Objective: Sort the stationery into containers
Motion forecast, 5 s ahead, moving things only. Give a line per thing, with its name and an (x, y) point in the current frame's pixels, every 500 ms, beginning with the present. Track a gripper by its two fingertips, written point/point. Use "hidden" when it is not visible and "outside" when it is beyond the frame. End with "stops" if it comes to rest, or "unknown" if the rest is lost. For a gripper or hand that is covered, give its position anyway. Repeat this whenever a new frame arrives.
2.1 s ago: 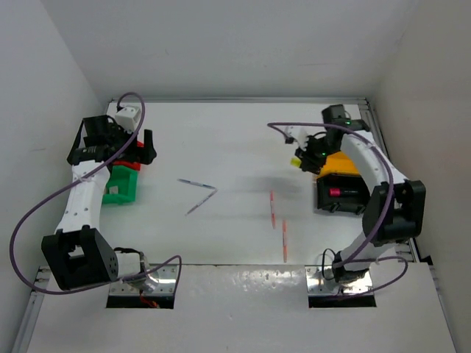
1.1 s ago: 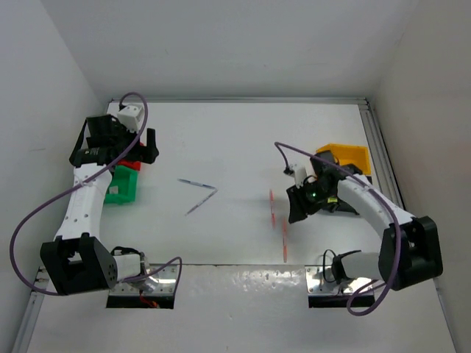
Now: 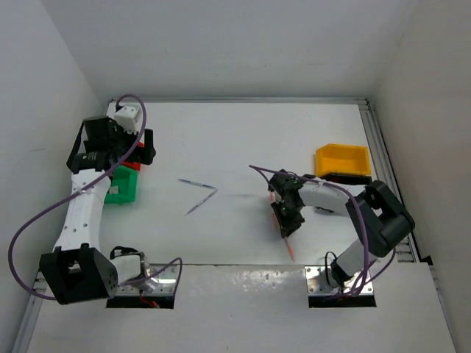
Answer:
orange pen: (286, 240) (287, 233) (304, 159) (335, 139) (339, 155) hidden hidden hidden hidden hidden hidden
orange pen: (272, 209) (272, 209) (272, 209) (272, 209) (272, 209) (272, 209) (272, 209) (282, 193) (311, 143) (338, 145) (337, 161)
right gripper: (283, 238)/(287, 236) (283, 230)/(288, 229) (301, 156)/(304, 159) (333, 137)/(339, 141) (330, 153)/(341, 156) (290, 175)/(301, 175) (271, 206)/(281, 202) (278, 192)/(285, 191) (308, 142)/(311, 145) (337, 142)/(342, 144) (339, 155)/(349, 154)

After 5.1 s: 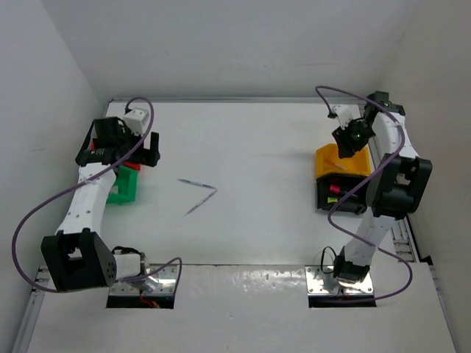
blue pen: (201, 202) (201, 202) (201, 202) (201, 202) (218, 194) (240, 178) (251, 158) (252, 158) (253, 157) (255, 158) (283, 154)
left gripper: (154, 166)/(160, 156) (181, 178)/(190, 175) (194, 199)/(202, 198) (199, 205)/(203, 204) (216, 198)/(219, 197) (237, 182)/(240, 180) (250, 163)/(252, 160) (251, 163)/(253, 160) (252, 162)/(254, 159) (254, 162)/(256, 159) (240, 158)/(246, 153)
right gripper: (339, 157)/(350, 157) (310, 162)/(313, 164) (308, 169)/(309, 172) (307, 172)/(309, 175) (306, 170)/(308, 173) (295, 162)/(297, 164) (268, 146)/(270, 149) (259, 141)/(261, 145) (256, 140)/(258, 144) (254, 142)/(256, 145) (278, 142)/(281, 144)

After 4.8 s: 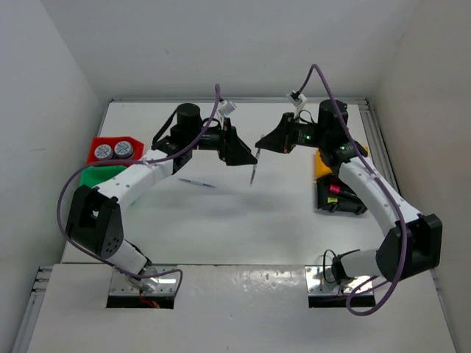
blue pen: (257, 160) (321, 147) (350, 149) (341, 160) (341, 160) (341, 160) (341, 160) hidden hidden hidden hidden
blue pen: (197, 184) (197, 184) (197, 184) (197, 184) (197, 184) (199, 184) (218, 183) (235, 168) (243, 158) (248, 151) (277, 146)
left gripper: (255, 164)/(258, 160) (216, 150)/(229, 142) (211, 159)/(221, 153) (201, 162)/(208, 159) (191, 175)/(199, 178) (193, 185)/(196, 186) (212, 186)/(215, 186) (232, 173)/(235, 171) (241, 164)/(244, 161) (243, 157)/(246, 154) (233, 153)/(239, 149)
right gripper: (255, 144)/(257, 147) (313, 138)/(317, 141) (343, 145)/(347, 146) (334, 150)/(345, 153) (315, 146)/(331, 154) (310, 150)/(324, 157) (295, 152)/(300, 156) (262, 146)/(265, 150) (248, 141)/(250, 145) (247, 139)/(249, 142) (273, 136)/(275, 139)

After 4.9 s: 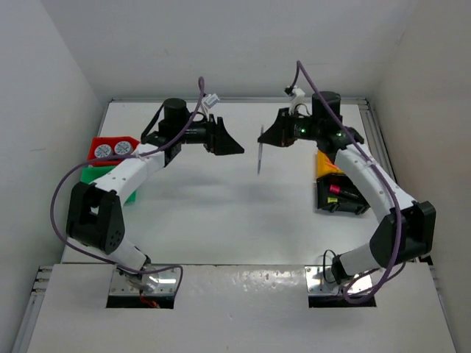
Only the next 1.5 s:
blue pen: (261, 150) (342, 131) (348, 147) (344, 161)
left gripper: (241, 154)/(244, 150) (201, 149)/(215, 144) (194, 150)/(210, 147) (192, 151)/(208, 148)
right gripper: (258, 139)/(259, 142) (337, 124)/(341, 128) (343, 144)/(348, 145) (341, 157)/(352, 158)

